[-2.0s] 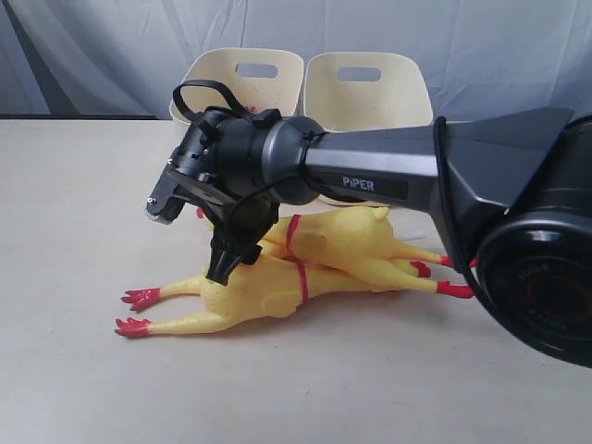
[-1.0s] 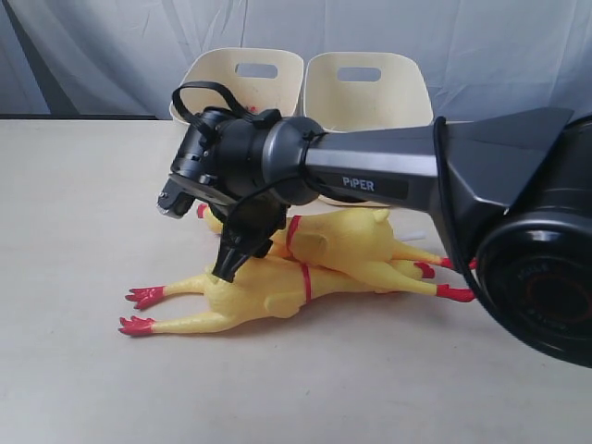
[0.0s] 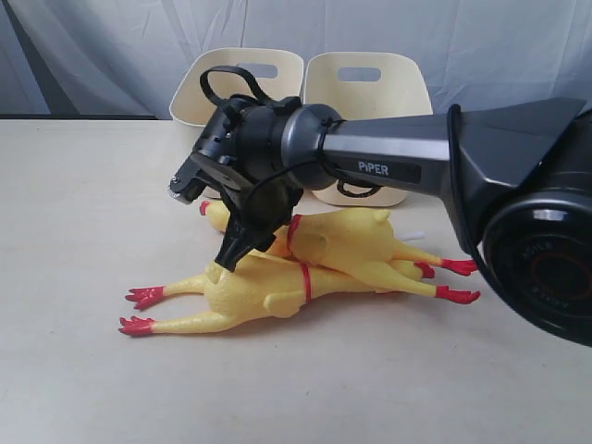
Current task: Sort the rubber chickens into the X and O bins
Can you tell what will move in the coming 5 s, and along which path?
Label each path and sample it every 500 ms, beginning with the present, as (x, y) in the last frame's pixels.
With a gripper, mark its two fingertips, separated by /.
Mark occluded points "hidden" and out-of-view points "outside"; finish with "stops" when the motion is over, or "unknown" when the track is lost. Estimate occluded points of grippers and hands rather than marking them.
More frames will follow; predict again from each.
yellow rubber chicken: (340, 243) (340, 245) (344, 251) (343, 238) (324, 220) (319, 176) (375, 125) (475, 48) (473, 18) (428, 10) (404, 14)
robot's right gripper: (264, 244)/(283, 213) (271, 247)/(287, 221) (277, 244)/(289, 223) (273, 210)/(286, 191) (257, 185)/(274, 169) (256, 129)/(276, 113) (297, 40)/(323, 24) outside outside outside outside

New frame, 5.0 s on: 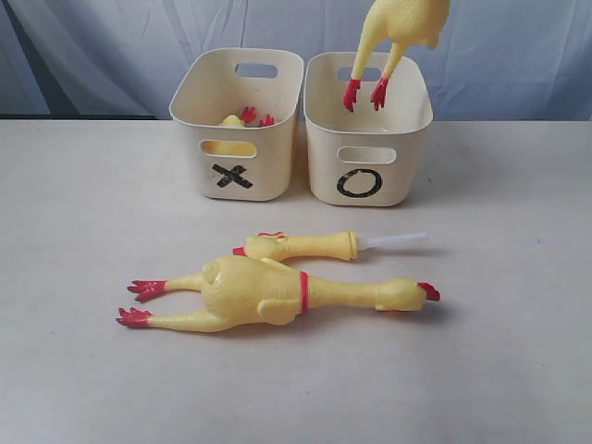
yellow rubber chicken: (404, 14) (390, 32) (384, 63) (379, 80) (373, 85) (372, 88) (375, 91) (378, 94) (384, 101) stops
robot's right gripper: outside outside outside/(413, 4) (392, 21)/(407, 26) (381, 14)/(395, 21) (378, 28)/(391, 34) (378, 39)/(397, 48) (385, 40)/(407, 45) (386, 41)/(416, 45) (379, 53)/(410, 57) (374, 17)/(407, 22)

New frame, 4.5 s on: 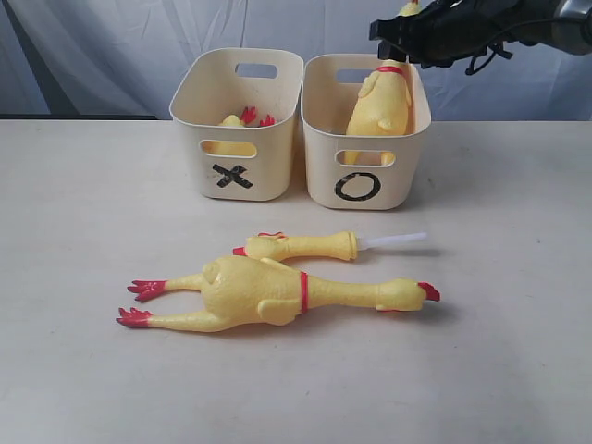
yellow rubber chicken: (270, 295) (270, 295) (270, 295) (270, 295) (270, 295) (270, 295) (270, 295) (270, 294) (258, 283) (227, 260) (233, 102)
robot's right gripper: (379, 53)/(410, 57) (374, 17)/(407, 22) (346, 32)/(372, 21) (342, 171)/(356, 145) (365, 286)/(364, 251) (354, 306)/(350, 267) (349, 314)/(347, 277) (349, 315)/(347, 281) (349, 311)/(348, 297) (314, 295)/(316, 282) (310, 173)/(318, 164)

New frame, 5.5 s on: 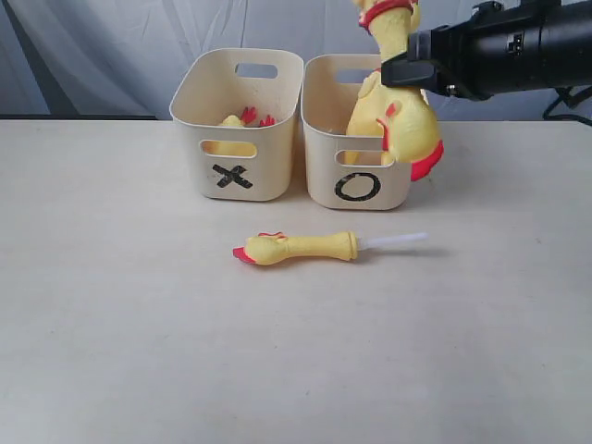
yellow rubber chicken: (396, 60) (362, 71) (348, 84) (346, 95) (341, 103) (336, 108) (334, 113) (332, 118) stops
robot's right gripper: (377, 77)/(386, 78) (336, 79)/(341, 88) (329, 103)/(333, 114) (328, 118)/(331, 128) (329, 116)/(332, 126) (321, 121)/(325, 131) (316, 132)/(319, 142) (313, 127)/(316, 137) (304, 106)/(316, 147) (300, 102)/(311, 144) (298, 100)/(308, 144)

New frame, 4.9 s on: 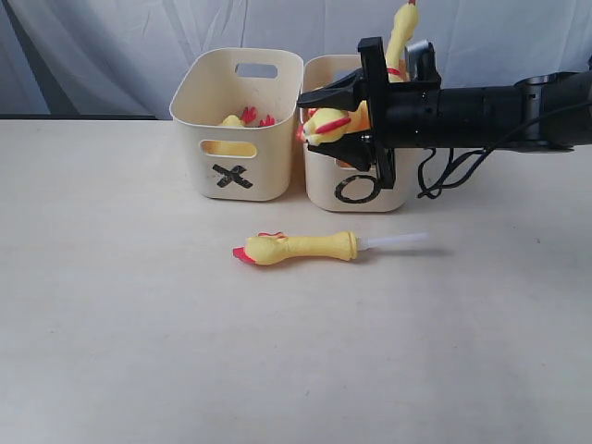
robot's left gripper: outside outside outside outside outside outside outside (105, 186)/(129, 207) (176, 171)/(193, 194) (269, 214)/(278, 243) (294, 213)/(310, 261)
robot's right gripper: (298, 100)/(308, 144) (295, 96)/(304, 142) (294, 65)/(301, 116) (291, 21)/(295, 81) (294, 39)/(295, 44) (314, 25)/(314, 25) (392, 35)/(392, 35) (501, 178)/(501, 178) (577, 331)/(577, 331) (576, 345)/(576, 345) (576, 347)/(576, 347)

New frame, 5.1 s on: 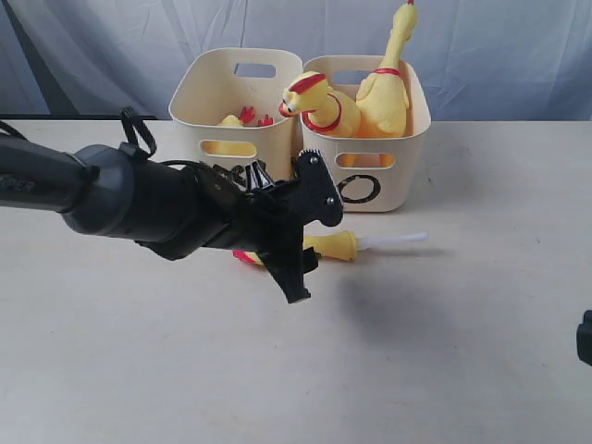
rubber chicken head with white tube: (316, 246) (317, 246) (317, 244) (319, 242) (325, 248) (347, 274) (349, 216) (343, 136) (190, 9) (215, 35) (225, 42)
robot's left gripper: (299, 211)/(315, 258) (314, 216)/(329, 260) (299, 218)/(317, 253) (310, 224)/(326, 256) (316, 235)/(323, 250) (345, 281)/(346, 298) (346, 212)/(348, 231) (337, 136)/(342, 157) outside (222, 8)/(237, 19) (227, 28)/(239, 36)
robot's right gripper: (576, 349)/(576, 349) (576, 351)/(576, 350) (576, 351)/(577, 350) (577, 351)/(577, 350) (577, 351)/(577, 350) (577, 351)/(577, 350) (577, 351)/(577, 350) (576, 359)/(576, 359) (574, 368)/(574, 368) stops

